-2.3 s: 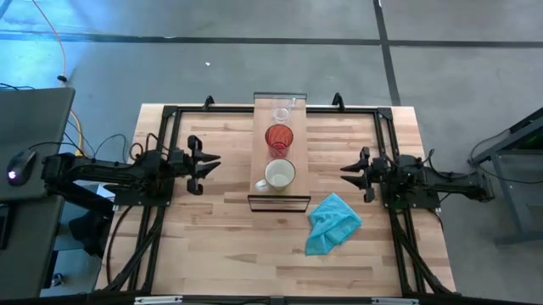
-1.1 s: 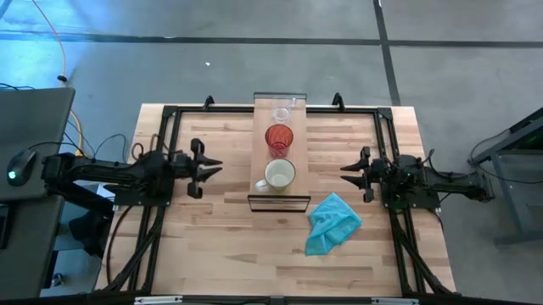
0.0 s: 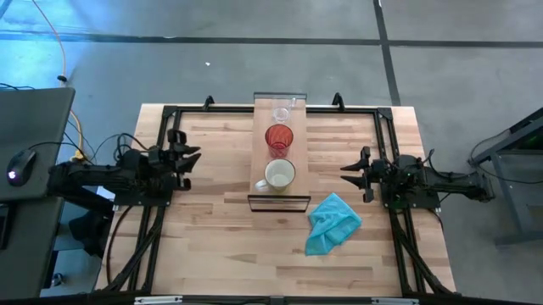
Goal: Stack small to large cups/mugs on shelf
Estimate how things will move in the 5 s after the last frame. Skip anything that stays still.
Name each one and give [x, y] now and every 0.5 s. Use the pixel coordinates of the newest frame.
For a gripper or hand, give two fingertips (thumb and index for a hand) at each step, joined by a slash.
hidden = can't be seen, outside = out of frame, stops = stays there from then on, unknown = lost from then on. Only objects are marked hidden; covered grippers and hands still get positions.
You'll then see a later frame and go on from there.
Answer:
robot's left gripper: [200, 149]/[201, 154] [191, 141]/[192, 145] [192, 138]/[192, 142] [190, 134]/[190, 137] [201, 138]/[202, 141] [194, 132]/[195, 136] [171, 134]/[171, 138] [176, 142]/[176, 146] [199, 163]/[198, 167] [210, 162]/[210, 166] [214, 168]/[213, 172]

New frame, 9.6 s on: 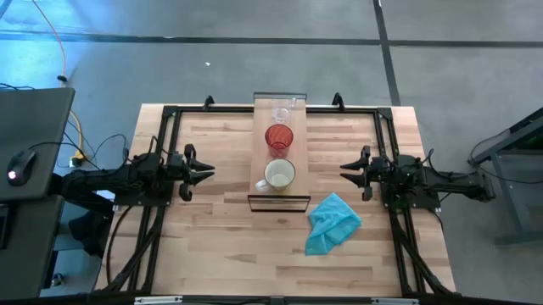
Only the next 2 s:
human hand: outside [1, 171]/[15, 163] [6, 164]/[21, 151] [5, 165]/[20, 152] [4, 166]/[18, 154]

